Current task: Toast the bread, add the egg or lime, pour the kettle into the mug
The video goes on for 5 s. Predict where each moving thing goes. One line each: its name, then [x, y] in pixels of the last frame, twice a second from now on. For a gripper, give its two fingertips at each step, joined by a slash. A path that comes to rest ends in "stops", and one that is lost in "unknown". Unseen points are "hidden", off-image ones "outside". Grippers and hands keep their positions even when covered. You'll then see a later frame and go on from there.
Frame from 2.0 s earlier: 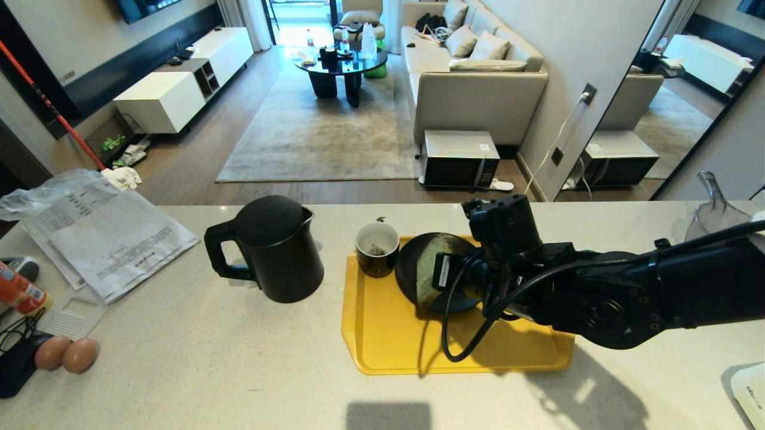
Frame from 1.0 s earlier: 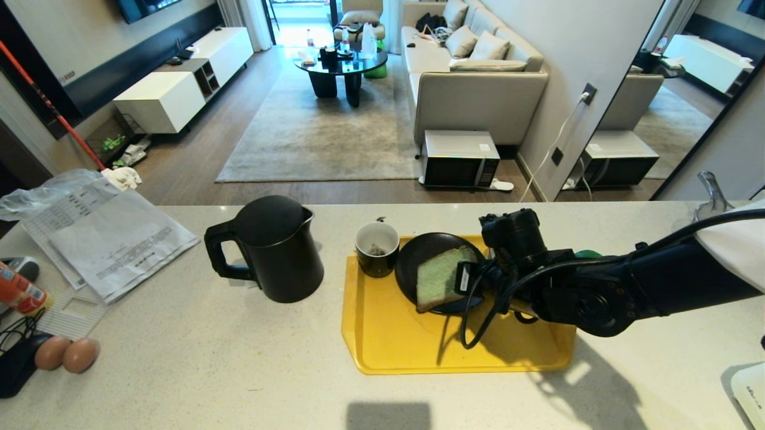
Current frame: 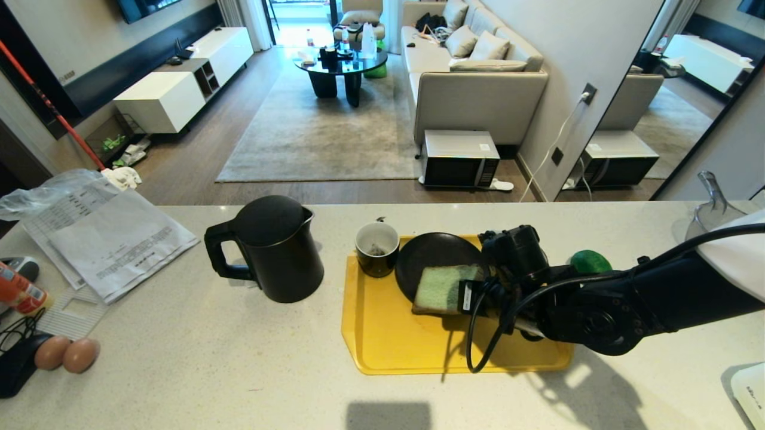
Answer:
robot's right gripper: [471, 295]/[472, 295] [469, 298]/[471, 298] [478, 293]/[480, 293] [478, 292]/[480, 293] [480, 294]/[481, 294] [473, 292]/[490, 293] [463, 290]/[501, 293] [476, 293]/[515, 296] [519, 297]/[520, 298] [586, 312]/[587, 312] [674, 311]/[675, 311]

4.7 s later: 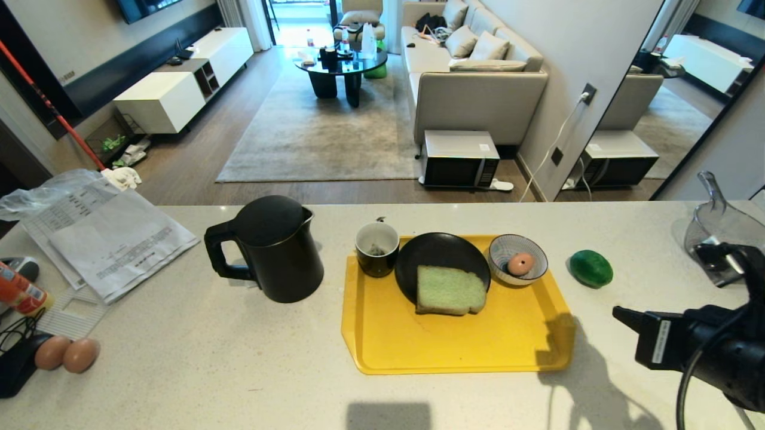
green bread slice: [451, 290] [451, 290] [451, 290] [451, 290] [451, 290] [451, 290] [451, 290] [418, 290] [354, 299] [278, 324] [222, 342]
green lime: [591, 269] [591, 269] [591, 269] [591, 269] [591, 269] [591, 269] [591, 269] [550, 256] [479, 241] [401, 237] [344, 234]
robot's right gripper: [621, 313]/[622, 313] [727, 321]/[728, 321] outside outside outside stops

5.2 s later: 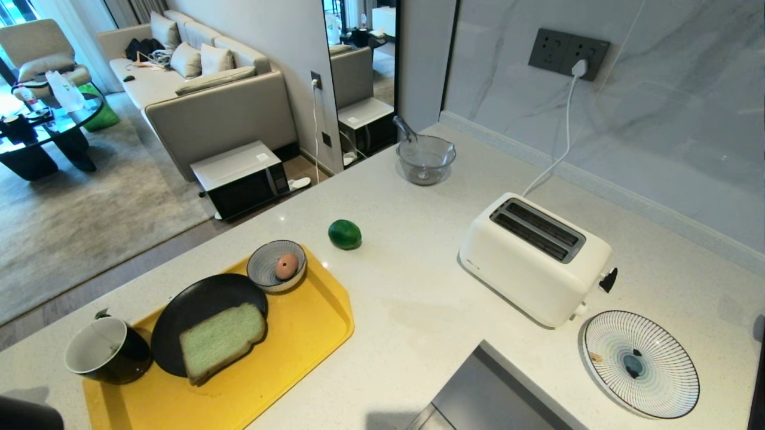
green bread slice: [222, 342] [222, 342] [222, 342] [222, 342] [222, 342] [222, 342] [222, 342] [222, 342] [222, 342] [226, 340] [282, 317]
green lime: [344, 234] [344, 234] [344, 234] [344, 234] [344, 234] [344, 234] [344, 234] [344, 234] [344, 234] [348, 233] [403, 232]

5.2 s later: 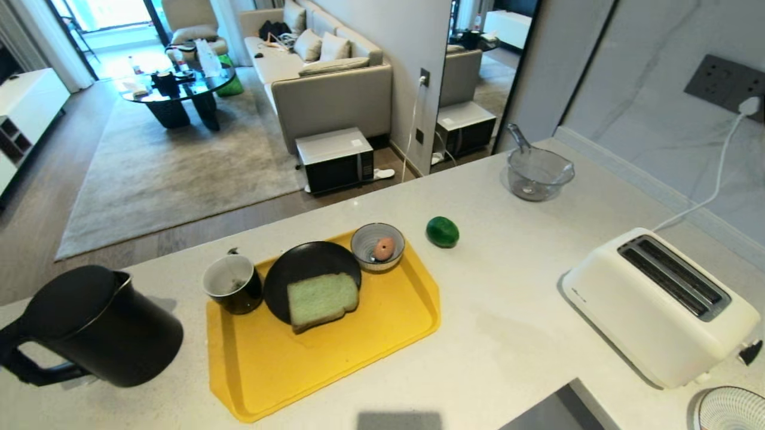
robot's right gripper: outside outside outside outside [666, 286]/[689, 270] [538, 213]/[575, 185] [485, 221]/[520, 198] [467, 221]/[500, 195] [454, 228]/[486, 202] [443, 232]/[474, 207] [440, 237]/[470, 212]

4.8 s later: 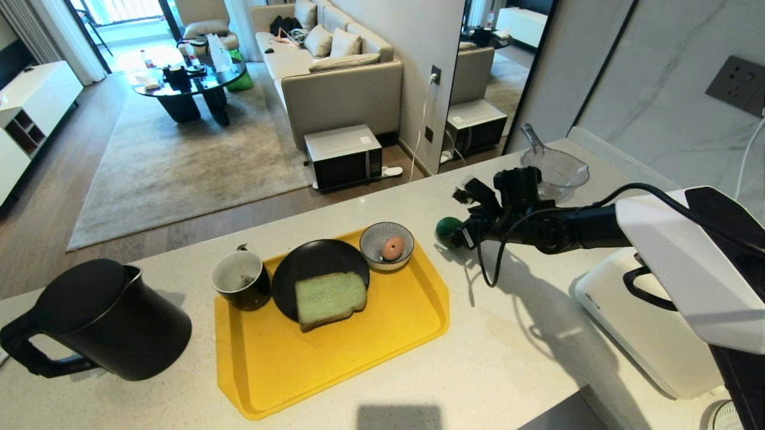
green lime: [452, 233] [452, 233] [452, 233] [452, 233] [452, 233] [452, 233] [453, 232] [454, 228] [471, 218] [483, 237] [467, 259]
robot's right gripper: [441, 235]/[472, 210] [435, 240]/[465, 215] [432, 243]/[461, 218] [433, 244]/[462, 220] [434, 239]/[464, 216] [436, 239]/[466, 216] [441, 236]/[461, 222] [443, 232]/[461, 220] [457, 220]/[476, 207] [483, 249]/[504, 232] [457, 268]/[478, 248]

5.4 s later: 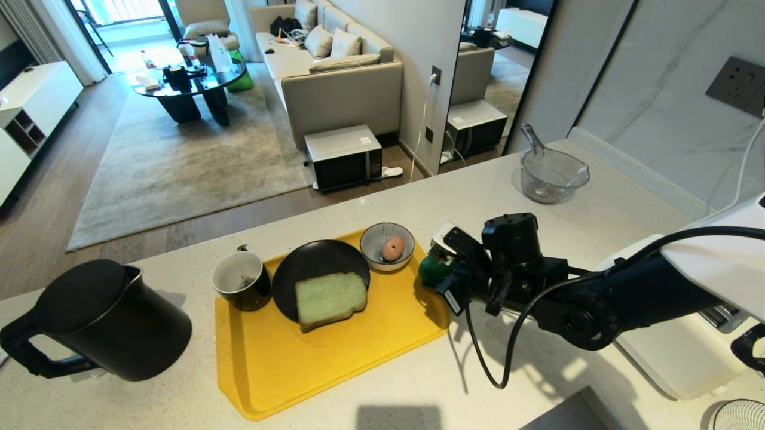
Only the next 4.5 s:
green lime: [439, 272] [425, 289] [419, 299] stops
robot's right gripper: [427, 282]/[447, 261] [412, 300]/[430, 278] [404, 306]/[422, 283] [401, 313]/[427, 281] [408, 312]/[438, 273] [452, 290]/[494, 244] [577, 240]/[613, 214] [733, 197]/[735, 197] outside outside

